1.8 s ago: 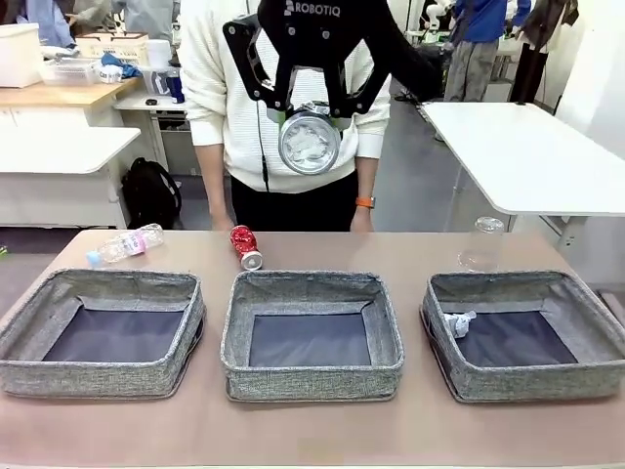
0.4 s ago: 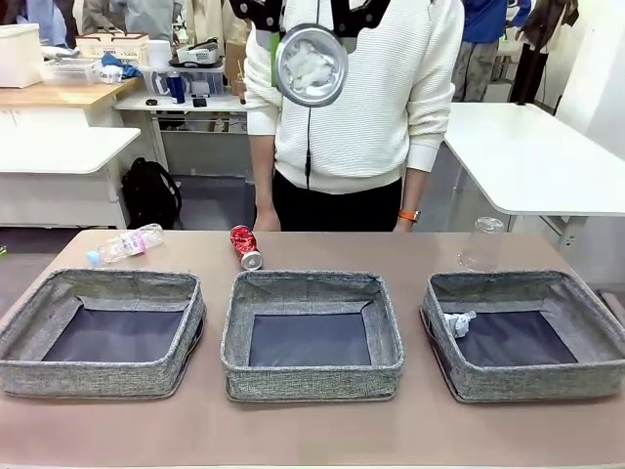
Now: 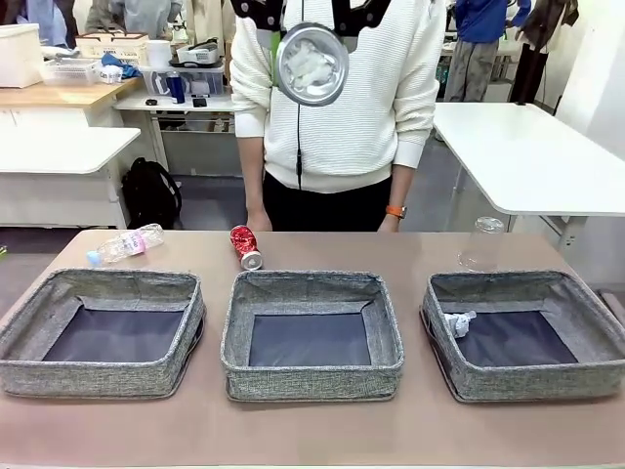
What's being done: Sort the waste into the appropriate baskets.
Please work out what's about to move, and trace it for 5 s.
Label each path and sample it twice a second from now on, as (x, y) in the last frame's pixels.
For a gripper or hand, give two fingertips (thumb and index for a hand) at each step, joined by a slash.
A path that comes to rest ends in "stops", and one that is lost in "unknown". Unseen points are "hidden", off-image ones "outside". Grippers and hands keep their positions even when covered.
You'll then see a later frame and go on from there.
black Pepsi can: (311, 64) (311, 64) (311, 64) (311, 64) (311, 65) (315, 91) (334, 216) (345, 289) (338, 296) (317, 339) (319, 340)
hand on the left: (270, 240)/(260, 250) (262, 240)/(252, 250) (258, 239)/(248, 249) (256, 239)/(246, 249) (255, 239)/(245, 248) (256, 239)/(246, 249) (256, 239)/(246, 249) (256, 239)/(246, 249) (256, 239)/(246, 249) (253, 239)/(244, 249) (243, 239)/(234, 249)
hand on the right: (377, 240)/(382, 252) (369, 237)/(374, 249) (337, 219)/(334, 229) (314, 198)/(323, 227) (303, 199)/(321, 233) (302, 200)/(321, 235) (303, 200)/(321, 235) (304, 200)/(321, 235) (304, 202)/(321, 235) (307, 202)/(323, 234) (321, 205)/(333, 232)
robot's right gripper: (328, 87)/(283, 83) (328, 87)/(283, 83) (328, 86)/(283, 82) (328, 86)/(283, 82) (328, 86)/(283, 82) (326, 95)/(282, 92) (345, 237)/(316, 235) (353, 301)/(327, 297) (356, 292)/(320, 285) (368, 285)/(311, 275) (349, 274)/(291, 254)

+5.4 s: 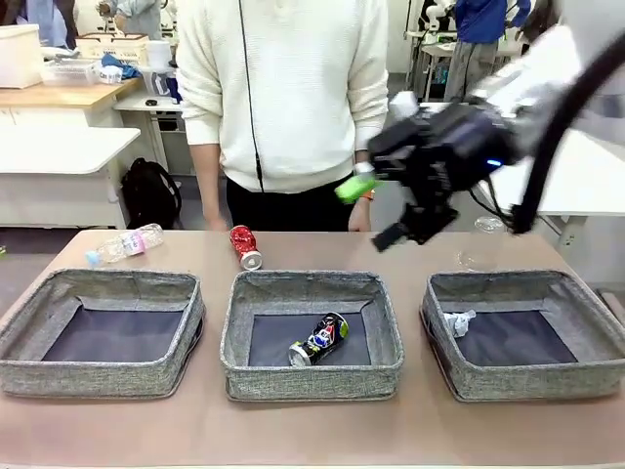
hand on the left: (229, 238)/(221, 249) (227, 240)/(218, 250) (228, 241)/(219, 251) (242, 241)/(233, 251) (254, 240)/(245, 250) (258, 234)/(249, 245) (263, 209)/(259, 220) (264, 194)/(261, 208) (264, 189)/(254, 207) stops
hand on the right: (350, 234)/(357, 245) (346, 238)/(354, 248) (348, 238)/(356, 249) (358, 240)/(365, 251) (365, 241)/(372, 252) stops
robot's left gripper: outside outside outside outside outside outside outside outside outside (70, 189)/(58, 244) (207, 201)/(163, 232)
robot's right gripper: (367, 246)/(331, 200) (517, 196)/(569, 112) (591, 221)/(621, 148) stops

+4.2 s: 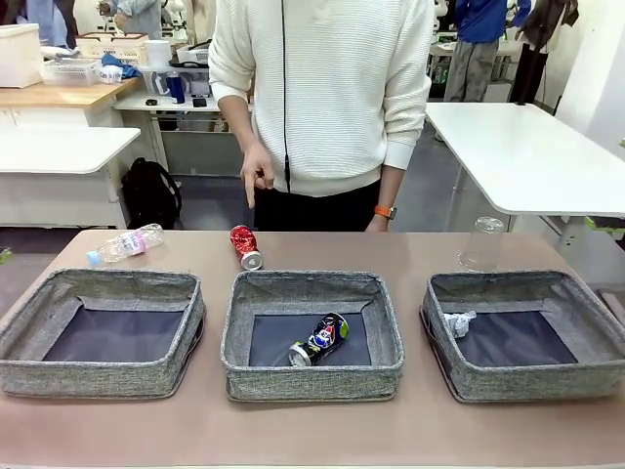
robot's left gripper: outside (157, 182)/(123, 226) (208, 199)/(165, 231) (221, 206)/(176, 228) (244, 213)/(202, 223) (262, 221)/(224, 232) (259, 236)/(224, 248) (263, 245)/(227, 257) (249, 251)/(243, 253) stops

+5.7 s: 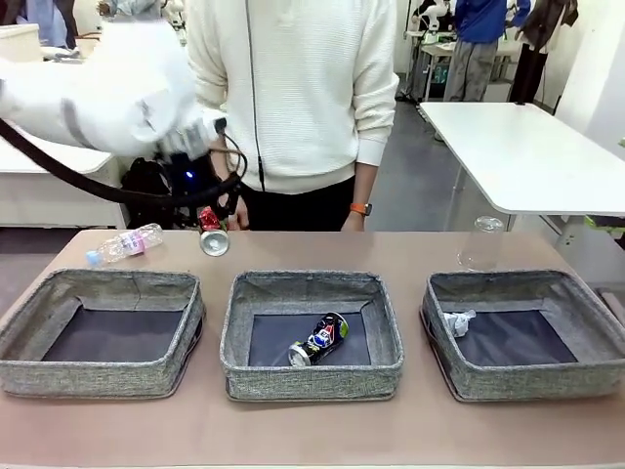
crushed red can: (211, 230) (209, 232) (219, 224) (307, 168) (359, 129) (338, 101) (319, 86) (319, 83) stops
hand on the left: (245, 227)/(235, 237) (231, 232)/(221, 242) (221, 236)/(212, 247) (228, 238)/(218, 248) (244, 239)/(235, 249) (255, 239)/(246, 249) (257, 239)/(247, 249) (257, 239)/(248, 249) (258, 239)/(248, 249) (260, 234)/(251, 244) (280, 205)/(285, 212)
hand on the right: (341, 238)/(349, 249) (337, 239)/(344, 250) (335, 239)/(342, 249) (341, 239)/(349, 250) (355, 241)/(362, 251) (365, 242)/(371, 253) stops
robot's left gripper: (223, 233)/(206, 237) (214, 227)/(196, 232) (223, 228)/(205, 232) (327, 172)/(302, 176) (382, 134)/(357, 138) (352, 100)/(325, 102) (333, 85)/(305, 85) stops

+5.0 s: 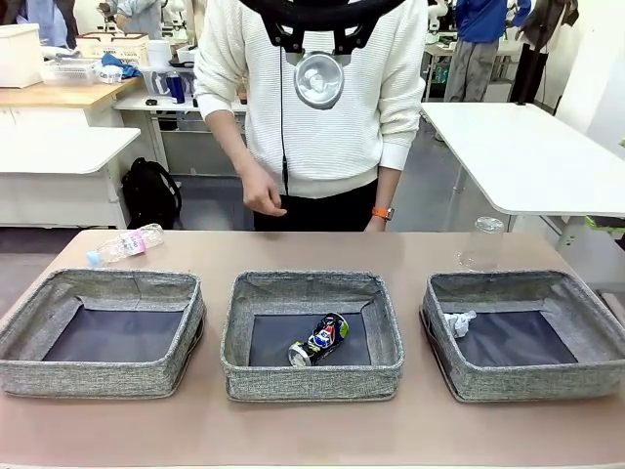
crushed red can: (319, 80) (319, 80) (322, 86) (317, 114) (275, 218) (246, 283) (250, 289) (272, 330) (277, 341) stops
hand on the left: (280, 205)/(285, 212) (295, 218)/(290, 237) (298, 219)/(291, 240) (299, 217)/(291, 239) (298, 218)/(291, 239) (298, 219)/(291, 241) (297, 219)/(290, 241) (297, 219)/(290, 241) (283, 216)/(281, 234) (265, 212)/(271, 224) (236, 234)/(228, 244)
hand on the right: (364, 241)/(371, 252) (364, 239)/(372, 250) (364, 238)/(372, 249) (364, 238)/(372, 249) (363, 238)/(371, 249) (363, 238)/(370, 249) (362, 238)/(370, 249) (362, 238)/(370, 249) (356, 238)/(363, 249) (347, 238)/(354, 249) (334, 238)/(342, 249)
robot's left gripper: (334, 88)/(306, 87) (334, 88)/(306, 87) (334, 88)/(306, 87) (344, 109)/(317, 107) (298, 216)/(274, 214) (249, 286)/(230, 287) (267, 285)/(247, 287) (272, 287)/(238, 290) (284, 282)/(230, 286) (248, 212)/(214, 225) (15, 141)/(56, 188)

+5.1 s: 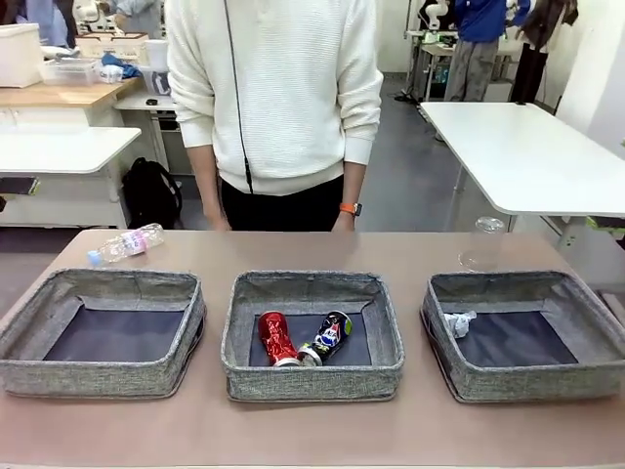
hand on the left: (230, 236)/(222, 247) (226, 238)/(216, 248) (237, 235)/(227, 245) (249, 232)/(238, 241) (228, 212)/(207, 224) (198, 189)/(166, 203) stops
hand on the right: (332, 238)/(340, 249) (332, 239)/(340, 250) (343, 241)/(350, 251) (353, 242)/(359, 253) (357, 242)/(363, 253) (358, 241)/(364, 252) stops
robot's left gripper: outside/(37, 187) outside/(28, 192) outside/(25, 190) outside/(25, 190) outside/(25, 190) outside/(25, 189) outside/(26, 189) (26, 174)/(37, 188) (38, 201)/(32, 177) (35, 205)/(29, 180) (69, 196)/(56, 170)

